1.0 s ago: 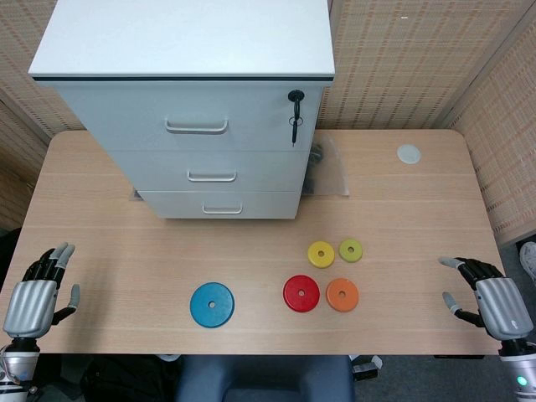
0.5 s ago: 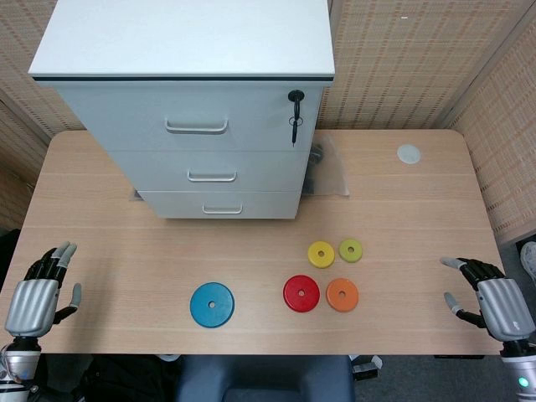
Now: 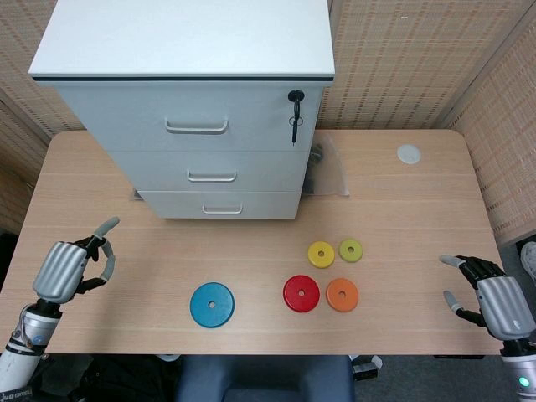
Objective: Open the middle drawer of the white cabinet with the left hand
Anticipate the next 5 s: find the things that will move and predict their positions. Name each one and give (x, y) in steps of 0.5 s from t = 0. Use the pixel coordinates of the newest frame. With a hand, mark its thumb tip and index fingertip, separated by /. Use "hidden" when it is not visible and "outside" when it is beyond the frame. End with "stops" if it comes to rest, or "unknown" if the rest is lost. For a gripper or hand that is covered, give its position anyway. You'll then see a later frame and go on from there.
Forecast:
white middle drawer: (209, 171) (209, 171) (209, 171) (209, 171) (209, 172) (208, 179) (208, 188) (207, 196) (206, 203) (205, 210) (205, 211)
left robot hand: (112, 257)/(117, 219) (157, 232)/(176, 207) (182, 211)/(199, 185) (188, 202)/(206, 178) (192, 202)/(211, 178) (193, 213)/(212, 191) (192, 233)/(213, 210) (190, 249)/(213, 226) (189, 264)/(213, 242) (188, 279)/(213, 256) (178, 281)/(204, 257)
right robot hand: (446, 291)/(441, 258) (445, 293)/(440, 259) (451, 294)/(446, 260) (453, 295)/(449, 260) stops

